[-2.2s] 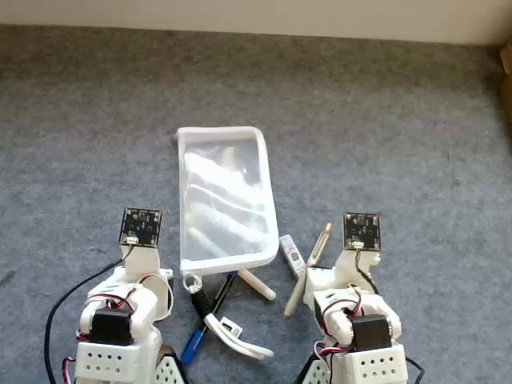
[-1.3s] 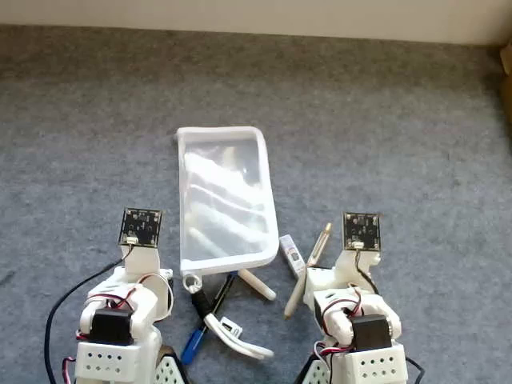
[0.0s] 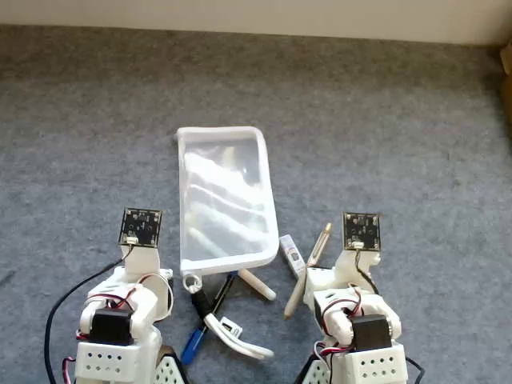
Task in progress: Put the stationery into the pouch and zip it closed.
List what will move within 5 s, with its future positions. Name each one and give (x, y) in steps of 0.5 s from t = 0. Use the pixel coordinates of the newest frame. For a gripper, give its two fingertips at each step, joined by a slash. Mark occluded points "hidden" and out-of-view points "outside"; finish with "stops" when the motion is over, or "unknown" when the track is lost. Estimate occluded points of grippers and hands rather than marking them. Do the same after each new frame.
left gripper: (139, 274)/(149, 274) (139, 274)/(149, 274) (129, 270)/(140, 273) (116, 269)/(141, 268) (104, 270)/(154, 262) (94, 270)/(146, 261) (91, 269)/(143, 255) (86, 269)/(137, 252) stops
right gripper: (317, 268)/(326, 269) (317, 268)/(326, 269) (317, 268)/(326, 269) (317, 268)/(326, 269) (317, 268)/(326, 269) (328, 244)/(334, 242) (293, 234)/(298, 230) (248, 261)/(254, 255) (216, 290)/(233, 274) (207, 301)/(228, 281) (204, 308)/(226, 287)

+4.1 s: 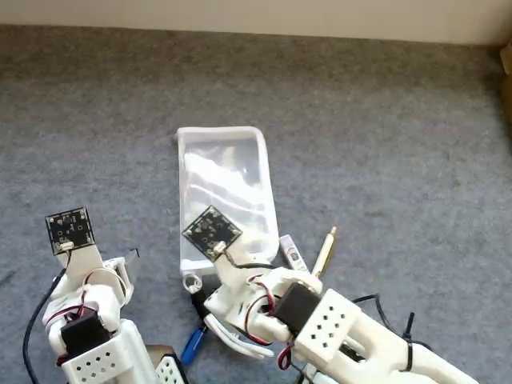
translucent white zipper pouch: (226, 199) (224, 198) (222, 197) (221, 197) (219, 197) (214, 201) (209, 204) (213, 194) (218, 186) (222, 178) (222, 178)
blue and black marker: (213, 310) (213, 310) (213, 310) (213, 311) (215, 312) (220, 316) (226, 321) stops
left gripper: (85, 270)/(135, 251) (85, 270)/(135, 250) (85, 270)/(135, 249) (85, 270)/(135, 248) (85, 270)/(135, 249) (86, 270)/(135, 250) (86, 270)/(135, 250) (89, 263)/(142, 244) (106, 250)/(170, 237) (128, 241)/(187, 239) (147, 238)/(202, 246)
right gripper: (210, 296)/(230, 277) (207, 303)/(228, 282) (203, 310)/(226, 288) (200, 315)/(223, 293) (201, 314)/(220, 296) (204, 311)/(218, 298) (202, 301)/(211, 293) (201, 275)/(210, 267) (207, 266)/(217, 256) (209, 254)/(219, 245) (209, 254)/(219, 244)

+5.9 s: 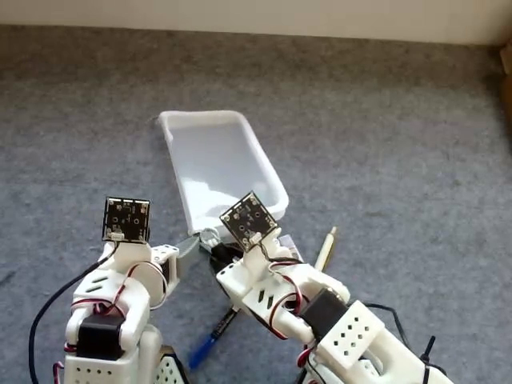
translucent white zipper pouch: (222, 173) (221, 173) (219, 173) (217, 174) (206, 173) (195, 172) (194, 172) (203, 171) (222, 171) (229, 174) (231, 186)
left gripper: (144, 233)/(198, 236) (145, 230)/(190, 233) (146, 227)/(182, 230) (147, 225)/(174, 227) (143, 224)/(163, 226) (138, 224)/(151, 224) (138, 224)/(149, 224) (130, 222)/(164, 222) (137, 222)/(176, 220) (151, 220)/(189, 219) (163, 218)/(182, 220)
right gripper: (212, 256)/(222, 246) (216, 252)/(226, 242) (220, 249)/(230, 239) (224, 245)/(234, 236) (234, 240)/(244, 232) (244, 236)/(255, 228) (248, 239)/(259, 231) (255, 242)/(266, 234) (256, 250)/(267, 241) (255, 253)/(266, 244) (247, 267)/(257, 257)

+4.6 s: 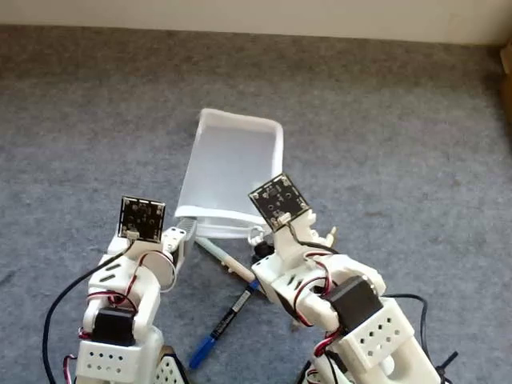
translucent white zipper pouch: (230, 174) (231, 189) (229, 194) (222, 191) (208, 198) (196, 203) (190, 202) (186, 198) (186, 184) (185, 188) (183, 190)
left gripper: (154, 220)/(192, 218) (165, 218)/(179, 220) (164, 218)/(172, 221) (160, 219)/(168, 222) (149, 225)/(157, 226) (139, 229)/(148, 230) (132, 226)/(141, 227) (128, 211)/(136, 212) (126, 188)/(135, 188) (124, 191)/(133, 190) (121, 194)/(131, 192)
right gripper: (254, 253)/(266, 244) (245, 270)/(255, 261) (243, 269)/(254, 259) (250, 256)/(260, 248) (264, 242)/(290, 232) (276, 231)/(314, 219) (277, 229)/(315, 218) (286, 223)/(322, 215) (286, 225)/(322, 217) (283, 235)/(318, 224) (280, 245)/(313, 233)

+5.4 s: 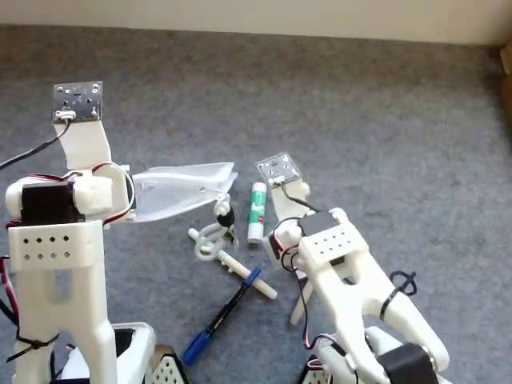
translucent white zipper pouch: (181, 190) (181, 189) (181, 189) (181, 188) (181, 188) (182, 182) (184, 174) (187, 155) (195, 154) stops
small lilac rectangular eraser: (294, 258) (294, 258) (289, 261) (289, 256) (290, 250) (290, 232) (290, 210) (290, 202) (290, 198) (287, 175) (277, 152)
left gripper: (118, 197)/(127, 195) (117, 197)/(127, 195) (117, 197)/(126, 195) (117, 196)/(126, 195) (117, 196)/(126, 194) (120, 187)/(129, 185) (123, 175)/(133, 174) (126, 158)/(135, 156) (136, 153)/(145, 152) stops
right gripper: (278, 258)/(309, 246) (279, 262)/(303, 252) (280, 263)/(296, 256) (281, 257)/(296, 251) (281, 249)/(298, 244) (280, 230)/(298, 225) (278, 208)/(298, 204) (278, 204)/(299, 199) (278, 200)/(299, 195) (276, 179)/(297, 174) (265, 155)/(287, 149)

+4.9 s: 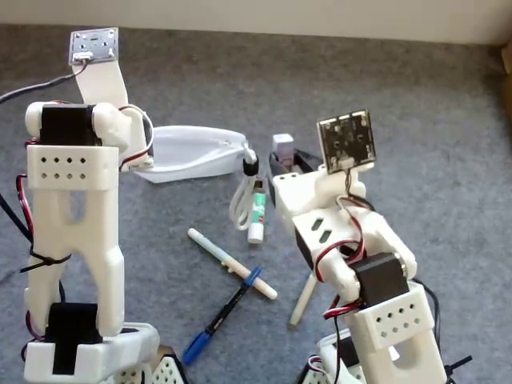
small lilac rectangular eraser: (285, 154) (248, 145) (223, 134) (198, 123) (198, 139) (200, 141) (197, 139) (191, 136) (189, 136) (194, 137) (202, 142)
right gripper: (273, 156)/(294, 151) (235, 149)/(258, 142) (209, 137)/(235, 129) (183, 125)/(211, 116) (185, 140)/(210, 131) (186, 141)/(212, 132) (184, 139)/(209, 130) (178, 136)/(203, 128) (177, 135)/(201, 128) (181, 136)/(205, 129) (189, 143)/(213, 135)

